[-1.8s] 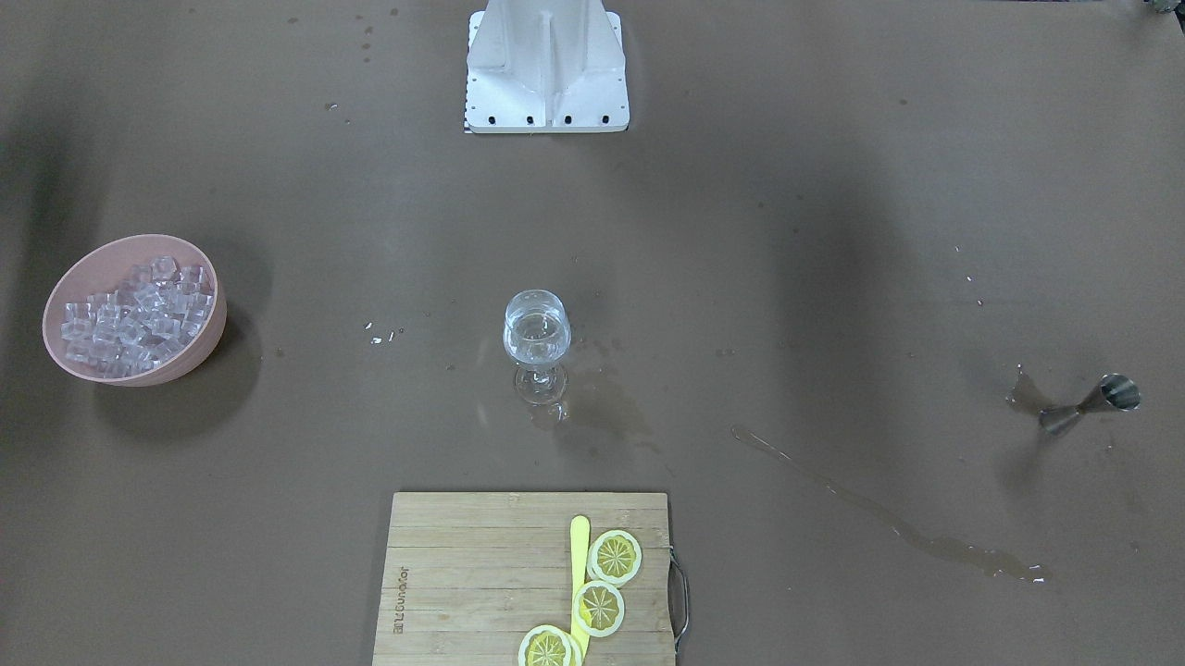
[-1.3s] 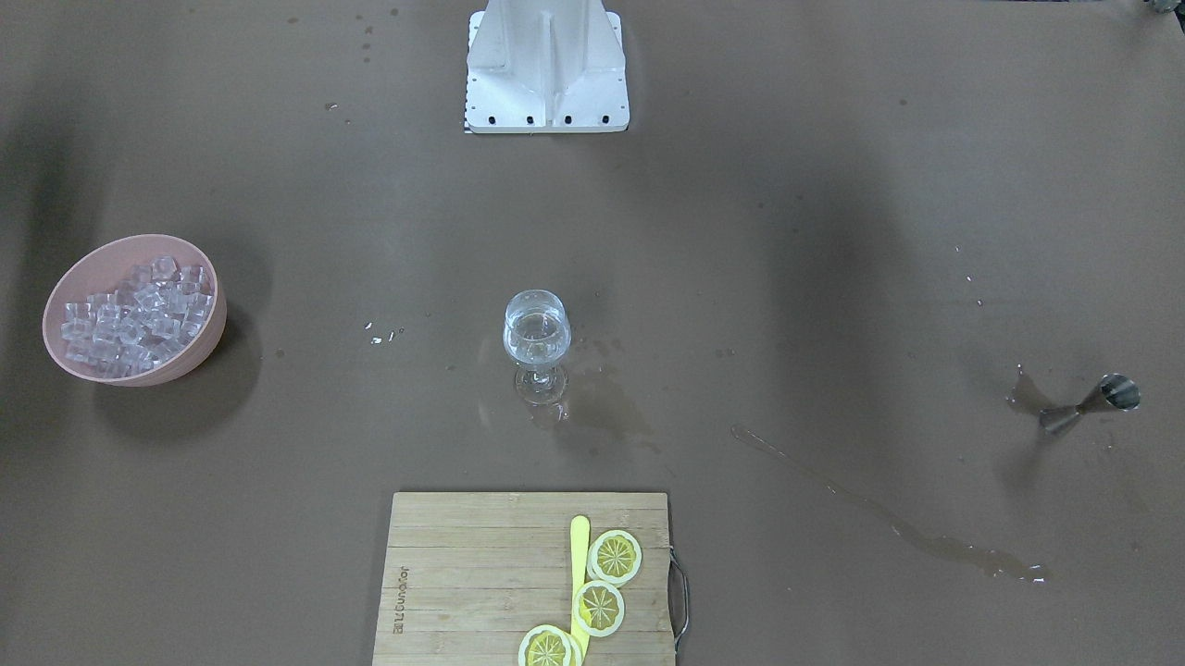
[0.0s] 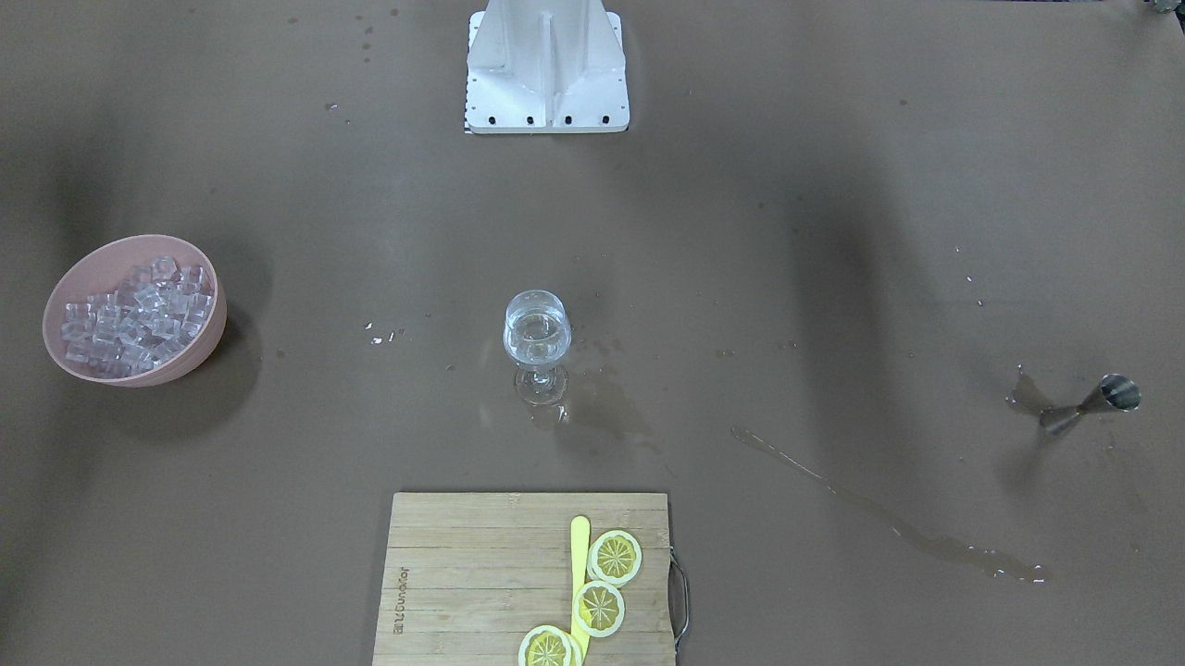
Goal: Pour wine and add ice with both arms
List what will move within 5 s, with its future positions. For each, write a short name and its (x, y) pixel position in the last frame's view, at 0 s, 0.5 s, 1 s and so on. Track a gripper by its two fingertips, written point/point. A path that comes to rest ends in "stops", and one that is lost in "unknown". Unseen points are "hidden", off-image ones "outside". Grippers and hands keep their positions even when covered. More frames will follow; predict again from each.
robot's left gripper: outside outside outside/(1145, 380) (1177, 394)/(1105, 385) (1154, 396)/(1082, 386) (1133, 395)/(1062, 384) (1124, 405)/(1053, 396) (1109, 414)/(1048, 405) (1105, 416)/(1054, 408) (1098, 417)/(1058, 411) (1092, 418)/(1062, 413)
robot's right gripper: outside outside (50, 282)/outside (93, 310)/(9, 305) (114, 304)/(34, 302) (155, 300)/(79, 299) (175, 305)/(98, 304) (174, 305)/(98, 304) (177, 304)/(102, 303) (175, 300)/(102, 299) (179, 300)/(113, 300)

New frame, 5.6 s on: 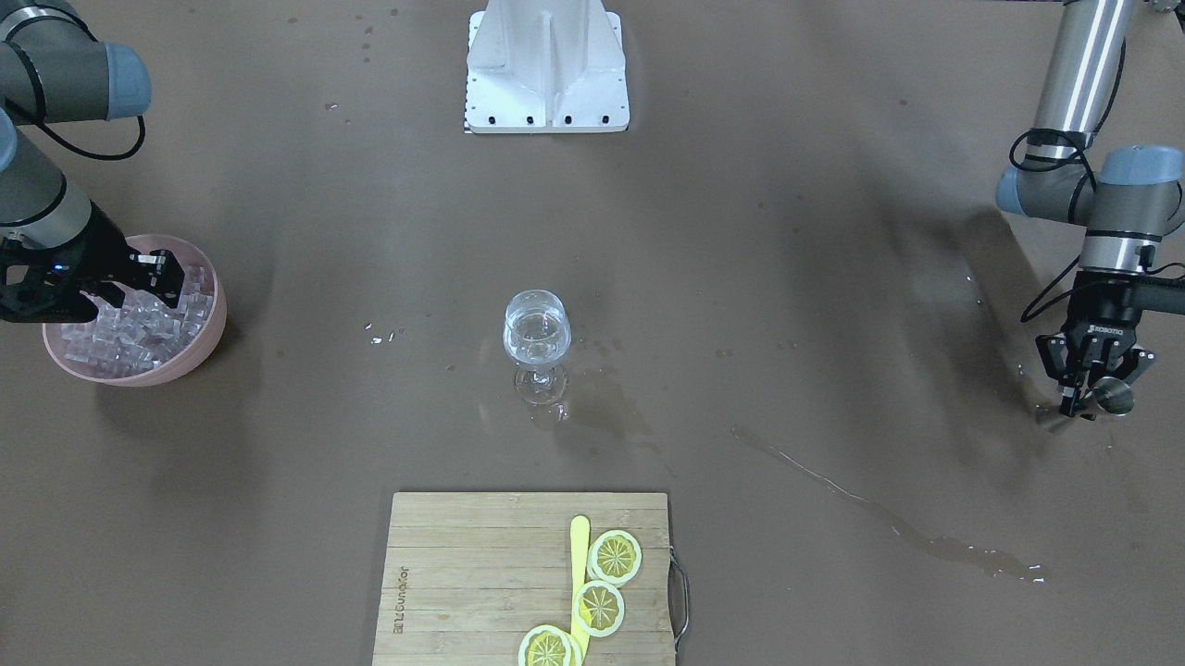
steel jigger: (1091, 403) (1117, 419) (1144, 434) (1177, 417) (1083, 398) (957, 365) (812, 321) (729, 301) (657, 285) (618, 283) (599, 288)
robot's left gripper: (1083, 418)/(1067, 416) (1084, 430)/(1067, 428) (1148, 447)/(1129, 446) outside/(1182, 430) (1127, 403)/(1102, 404) (937, 384)/(913, 386) (824, 339)/(802, 341) (750, 307)/(729, 310) (680, 298)/(661, 300) (619, 294)/(603, 297) (611, 302)/(596, 306)
robot's right gripper: (175, 302)/(124, 302) (172, 303)/(131, 302) (170, 304)/(136, 304) (169, 304)/(141, 304) (183, 302)/(157, 302) (171, 304)/(145, 304) (155, 300)/(128, 299) (157, 304)/(129, 304) stops

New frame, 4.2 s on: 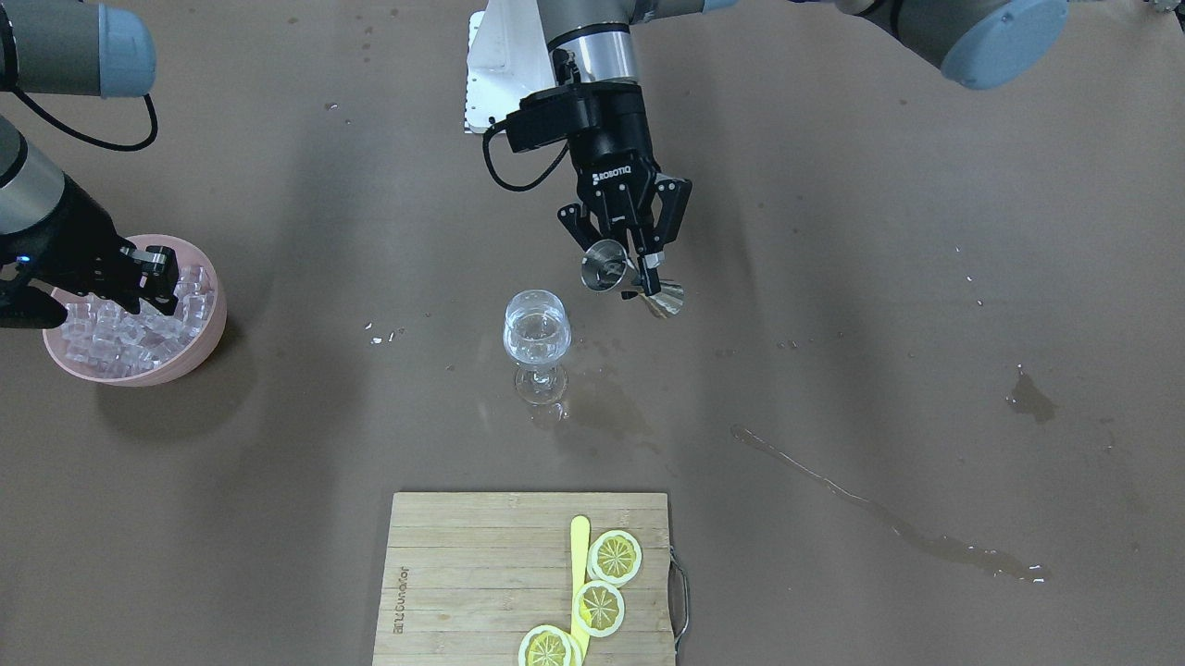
steel jigger: (629, 279) (611, 285) (593, 291) (596, 300) (598, 302) (598, 295) (598, 287) stops
robot's left gripper: (653, 296)/(635, 299) (612, 295)/(596, 298) (615, 303)/(600, 307) (626, 304)/(612, 309) (622, 320)/(610, 325) (621, 313)/(610, 318) (612, 292)/(602, 297) (615, 289)/(606, 295) (604, 291)/(597, 297) (611, 290)/(604, 296) (618, 291)/(612, 297)

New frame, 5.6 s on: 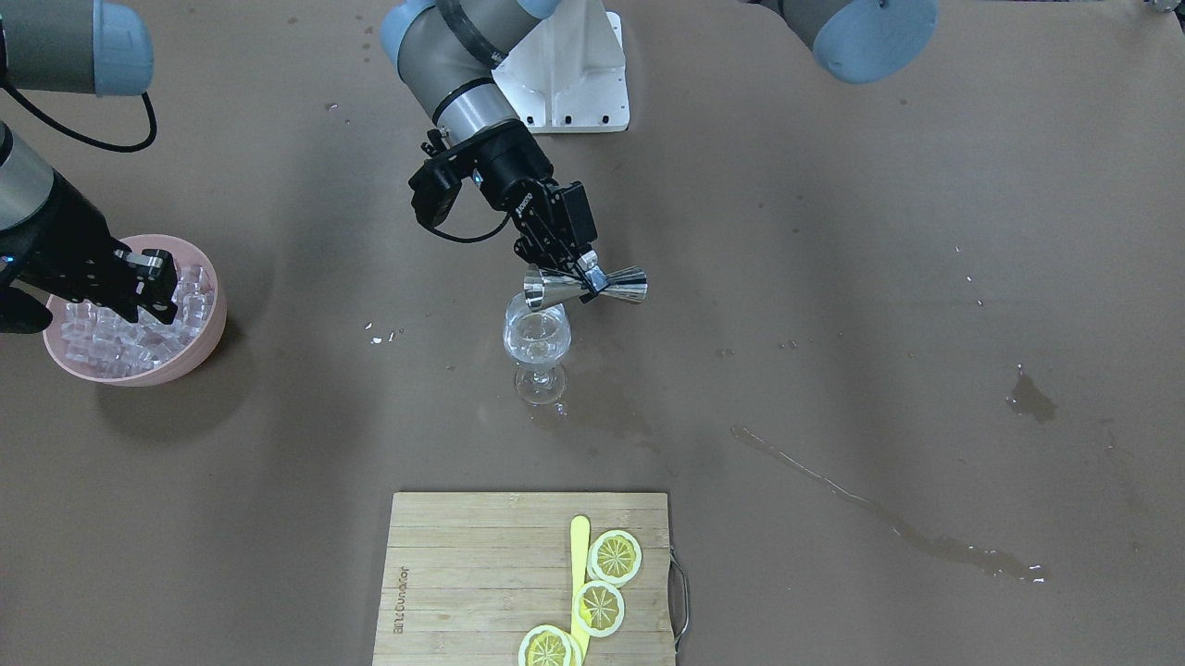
steel jigger: (583, 287) (640, 272) (728, 292) (884, 382) (987, 425) (1052, 435) (1085, 421) (1117, 407) (1131, 400) (1123, 401) (1115, 401)
clear ice cube: (144, 313) (175, 306) (219, 297) (288, 283) (363, 283) (432, 293) (470, 304) (509, 316) (532, 321) (536, 318) (540, 315)
robot's left gripper: (604, 292)/(596, 299) (631, 259)/(617, 266) (740, 305)/(721, 309) (889, 387)/(867, 389) (1002, 442)/(982, 443) (1045, 435)/(1026, 435) (1065, 429)/(1049, 429) (1113, 413)/(1097, 412) (1137, 412)/(1120, 411) (1140, 412)/(1124, 412) (1115, 411)/(1099, 411)
robot's right gripper: (172, 316)/(142, 315) (198, 309)/(168, 307) (244, 301)/(215, 298) (312, 285)/(283, 281) (393, 291)/(364, 285) (459, 306)/(428, 300) (494, 328)/(463, 320) (521, 339)/(491, 332) (556, 327)/(527, 320) stops

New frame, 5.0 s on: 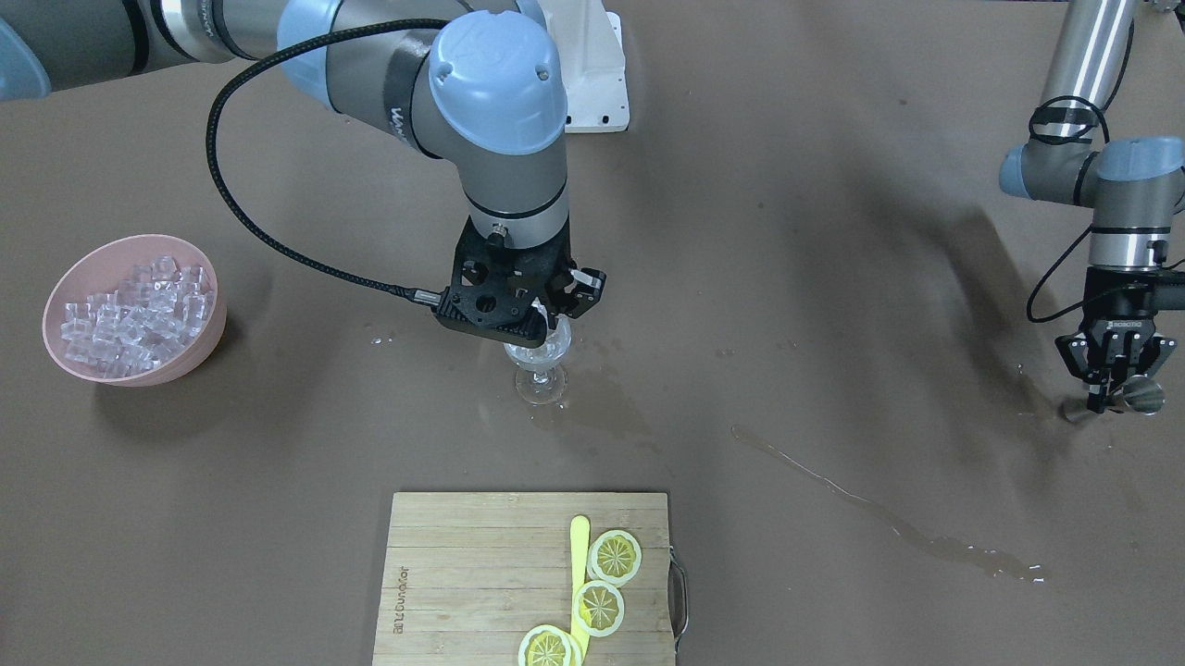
robot's left gripper: (1114, 411)/(1098, 411) (1107, 411)/(1091, 410) (1115, 406)/(1076, 405) (1109, 370)/(1052, 366) (1138, 295)/(1083, 290) outside/(1169, 246) outside outside outside outside outside
robot's right gripper: (552, 325)/(524, 318) (553, 325)/(521, 317) (567, 328)/(501, 312) (516, 364)/(439, 349) (367, 422)/(282, 413) (188, 460)/(93, 461) (10, 444)/outside outside outside outside outside

